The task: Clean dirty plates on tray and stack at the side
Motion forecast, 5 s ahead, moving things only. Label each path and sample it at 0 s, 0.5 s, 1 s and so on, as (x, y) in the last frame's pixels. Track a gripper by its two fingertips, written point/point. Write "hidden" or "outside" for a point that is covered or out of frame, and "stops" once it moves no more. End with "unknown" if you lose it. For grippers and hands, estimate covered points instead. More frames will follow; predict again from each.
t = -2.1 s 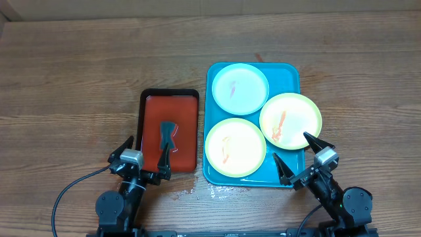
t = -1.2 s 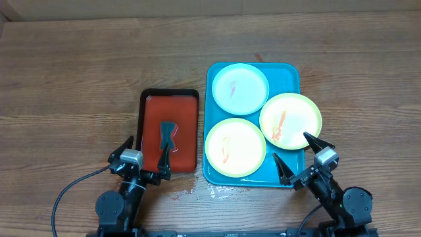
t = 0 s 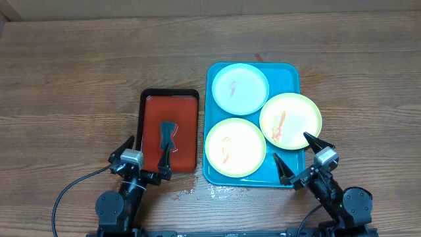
robot's left gripper: (134, 137)/(167, 144) (129, 133)/(163, 138) (135, 121)/(168, 116) (146, 128)/(176, 122) (139, 125)/(171, 120) (161, 142)/(184, 138) (165, 140)/(174, 139) (170, 139)/(170, 139) (171, 130)/(171, 130) (162, 136)/(181, 134) (175, 129)/(178, 129)
robot's right gripper: (274, 153)/(303, 134) (279, 149)/(310, 130) (277, 109)/(308, 100) (261, 131)/(281, 131) (258, 152)/(270, 153) (264, 148)/(267, 149) (260, 151)/(268, 152) (258, 152)/(269, 152) (259, 149)/(261, 149) stops

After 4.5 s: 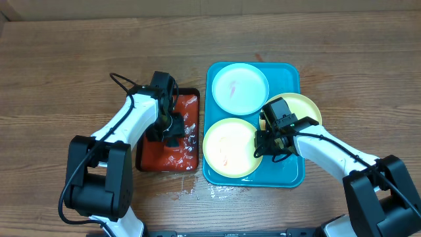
red and dark green sponge: (172, 136) (173, 136) (173, 136) (177, 133) (192, 114) (210, 123) (229, 132) (243, 148) (225, 156) (218, 138) (239, 138)
robot's left gripper: (162, 138)/(181, 135) (177, 128)/(177, 128) (164, 132)/(182, 131) (174, 144)/(174, 144) (202, 110)/(202, 110) (232, 143)/(232, 143) (216, 136)/(216, 136) (253, 150)/(253, 150) (222, 161)/(222, 161) (216, 131)/(217, 131) (252, 138)/(252, 138)

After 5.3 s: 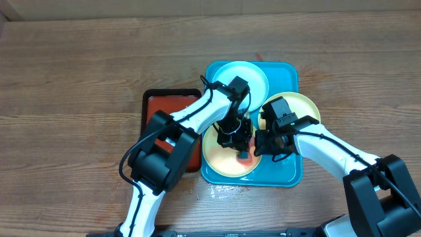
red and dark green sponge: (244, 151) (213, 143) (235, 150) (234, 159) (216, 146) (180, 132) (171, 134) (170, 138) (170, 138) hidden hidden
yellow plate with faint smear: (232, 147) (232, 149) (232, 148) (233, 147) (233, 147) (233, 147) (234, 131) (213, 117) (180, 115) stops
robot's left gripper: (246, 152)/(246, 151) (212, 141)/(212, 141) (235, 138)/(235, 138) (234, 165)/(235, 165) (208, 144)/(208, 144) (175, 123)/(176, 123) (158, 142)/(169, 139) (143, 102)/(164, 95) (125, 97)/(159, 84) stops
robot's right gripper: (260, 149)/(260, 149) (260, 150)/(260, 150) (261, 150)/(261, 150) (261, 150)/(261, 150) (261, 150)/(261, 150) (261, 150)/(261, 150) (265, 154)/(266, 154) (254, 107)/(254, 107) (215, 108)/(215, 108) (206, 114)/(207, 114) (209, 113)/(209, 113)

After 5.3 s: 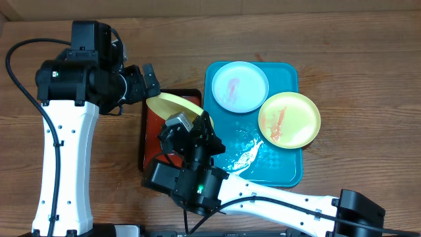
yellow plate with faint smear: (180, 114) (180, 114) (180, 114) (186, 116) (246, 98) (328, 83) (341, 123) (343, 131) stops
yellow plate with red streak: (289, 120) (289, 120) (289, 120) (289, 120) (289, 120) (289, 120) (288, 120) (288, 120) (288, 119) (285, 112) (257, 128)
robot's right gripper: (210, 111)/(211, 111) (210, 111)/(210, 111) (210, 112)/(210, 112) (211, 114)/(211, 114) (253, 103)/(253, 103) (390, 113)/(390, 113) (359, 160)/(359, 160) (346, 123)/(357, 133) (308, 113)/(326, 119) (311, 125)/(312, 125) (288, 131)/(288, 131)

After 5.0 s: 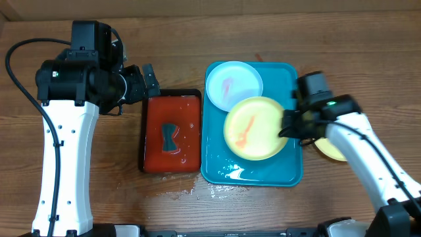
red and dark green sponge: (170, 138) (170, 138) (170, 138) (171, 139) (171, 140) (171, 140) (171, 140) (175, 132) (182, 115) (198, 109) (226, 131)
yellow plate with red streak: (257, 128) (243, 139) (247, 143) (247, 144) (247, 144) (247, 144) (247, 144) (247, 144) (246, 144) (245, 144) (243, 142)
robot's left gripper: (122, 98)/(157, 85) (130, 98)/(159, 86) (155, 132)/(174, 127) (172, 149)/(172, 149) (161, 135)/(177, 131) (169, 133)/(170, 133) (166, 133)/(175, 132) (169, 145)/(169, 145) (177, 93)/(177, 93) (196, 100)/(197, 100) (246, 128)/(246, 128)
robot's right gripper: (288, 131)/(288, 131) (278, 145)/(281, 145) (278, 129)/(284, 129) (271, 133)/(276, 132) (271, 133)/(276, 133) (271, 133)/(276, 133) (272, 134)/(277, 134) (283, 130)/(289, 130) (274, 140)/(283, 141) (271, 145)/(272, 145) (271, 145)/(271, 145)

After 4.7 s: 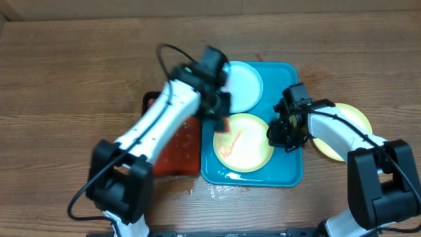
red and dark green sponge: (221, 122) (229, 137) (237, 139) (242, 137) (236, 151) (222, 141) (232, 128) (243, 135) (254, 148) (233, 142) (220, 134)
robot's left gripper: (222, 115)/(222, 115) (242, 135)/(242, 135) (216, 133)/(217, 133) (257, 136)/(257, 136) (239, 152)/(239, 152) (212, 135)/(213, 135) (229, 120)/(229, 120) (260, 131)/(261, 131) (260, 148)/(260, 148) (232, 150)/(232, 150) (221, 125)/(221, 125)

